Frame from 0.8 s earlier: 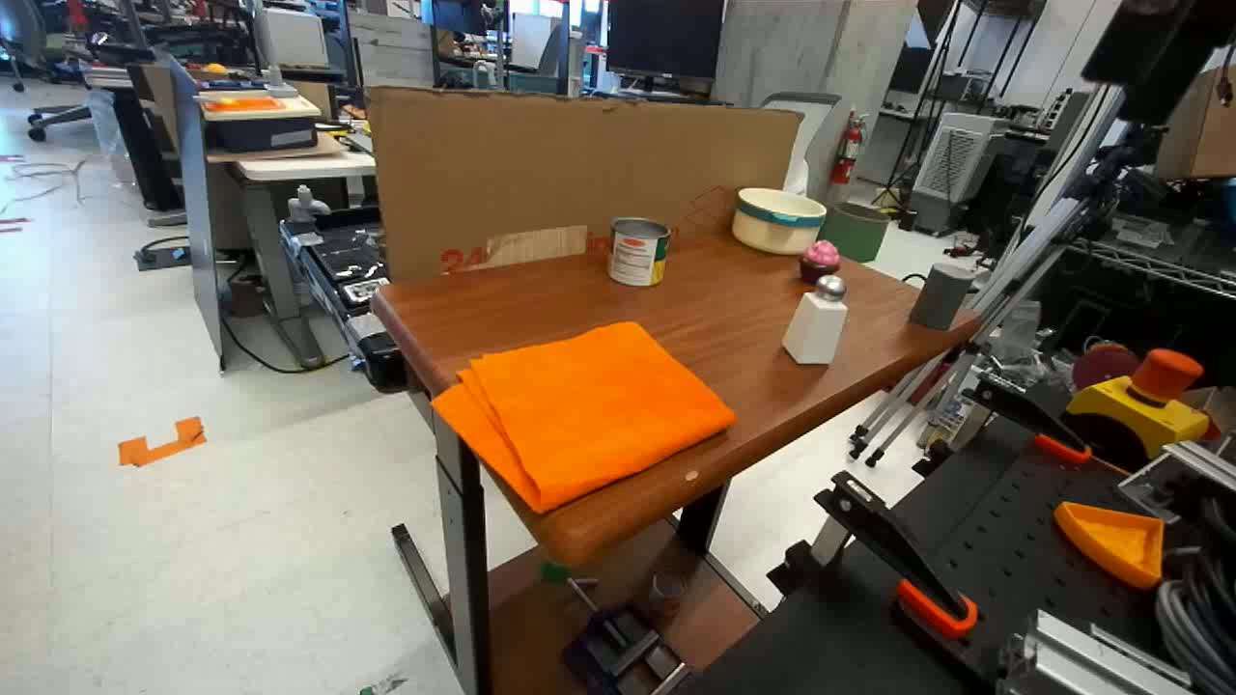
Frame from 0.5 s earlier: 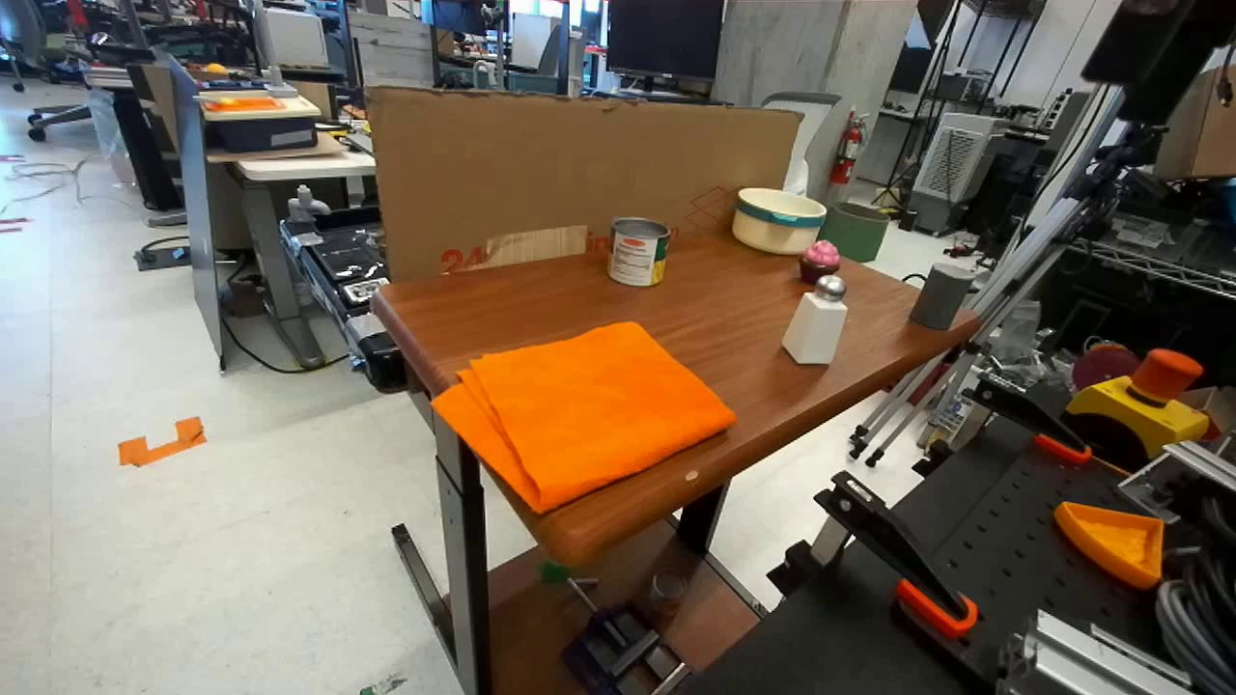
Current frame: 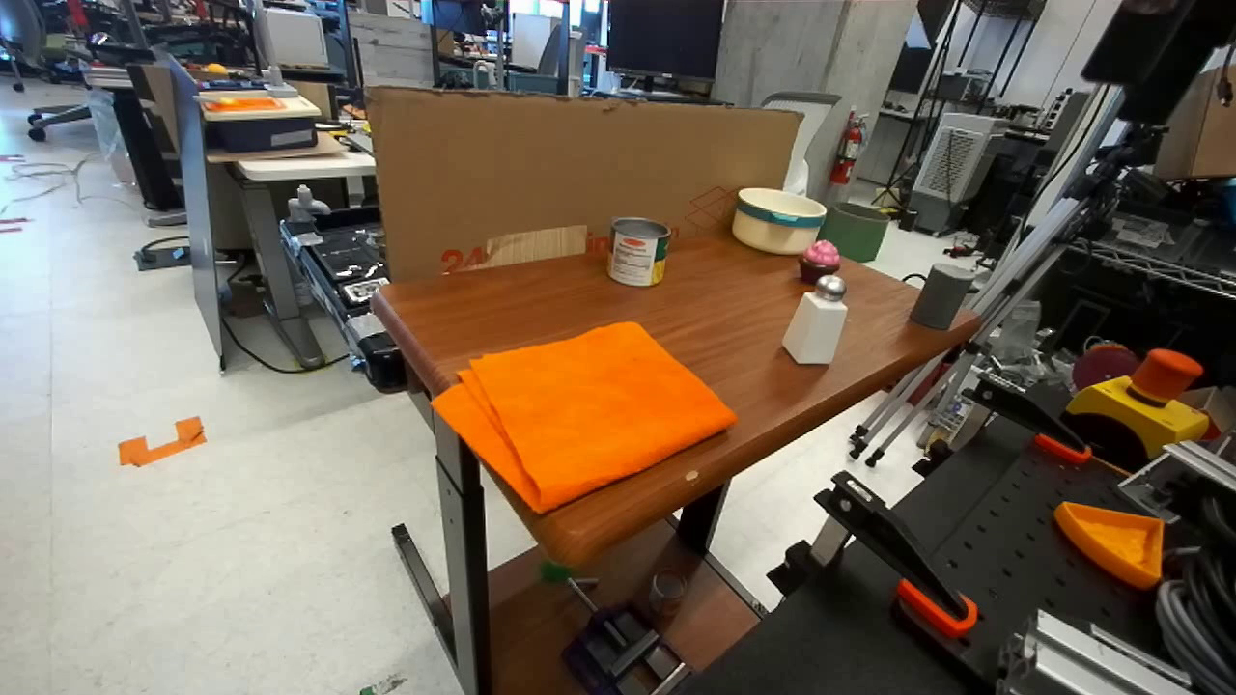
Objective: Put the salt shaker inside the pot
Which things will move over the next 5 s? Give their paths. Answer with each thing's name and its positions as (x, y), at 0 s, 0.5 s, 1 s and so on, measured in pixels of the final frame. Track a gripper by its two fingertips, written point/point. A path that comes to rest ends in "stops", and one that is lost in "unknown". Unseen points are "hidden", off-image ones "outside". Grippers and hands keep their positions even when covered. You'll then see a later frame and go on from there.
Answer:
white salt shaker with metal cap: (817, 322) (817, 322) (817, 322) (817, 322) (817, 322) (811, 303) (798, 263) (795, 194) (808, 87) (802, 94) (795, 137)
gripper: (1141, 121)/(1114, 88) (1054, 117)/(987, 86) (935, 165)/(842, 157) (892, 217)/(800, 225) (878, 262)/(790, 278) (862, 306)/(789, 324) (829, 306)/(796, 314) (806, 179)/(775, 179) (825, 81)/(797, 78) (815, 95)/(789, 93) (807, 136)/(783, 137)

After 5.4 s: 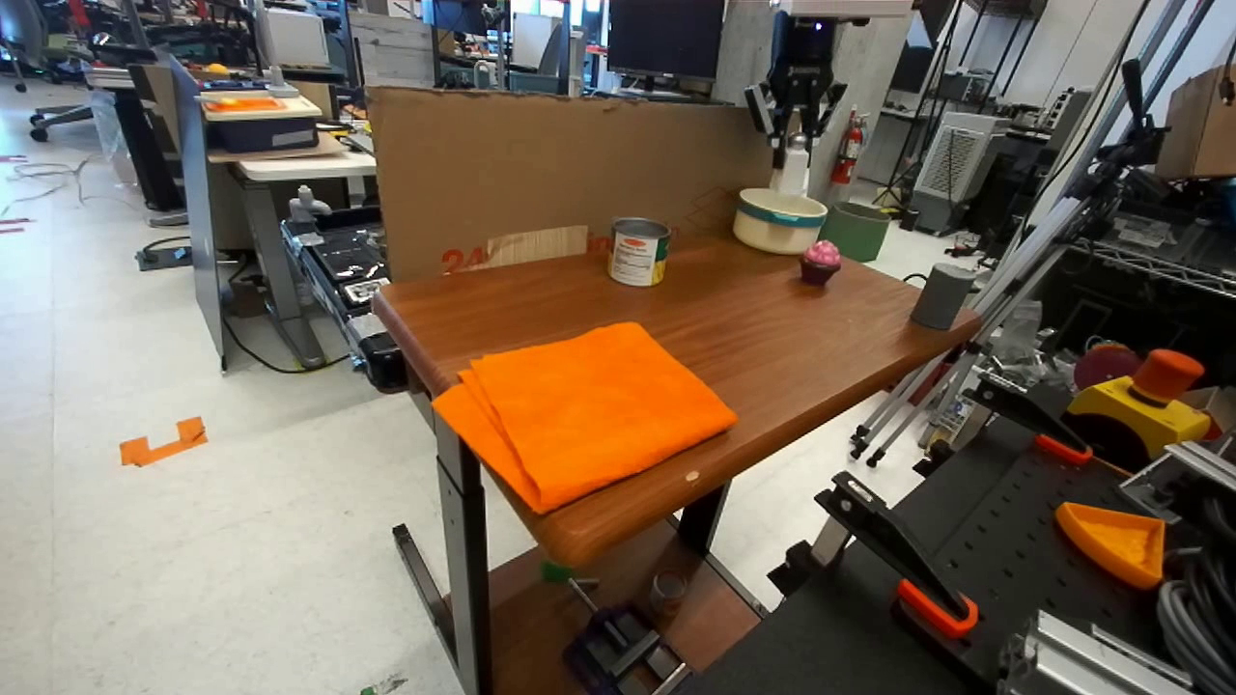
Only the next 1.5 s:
white salt shaker with metal cap: (790, 174) (795, 197) (796, 207) (796, 216)
gripper: (803, 168)/(780, 169) (806, 194)/(784, 196) (812, 201)/(789, 204) (825, 207)/(771, 215)

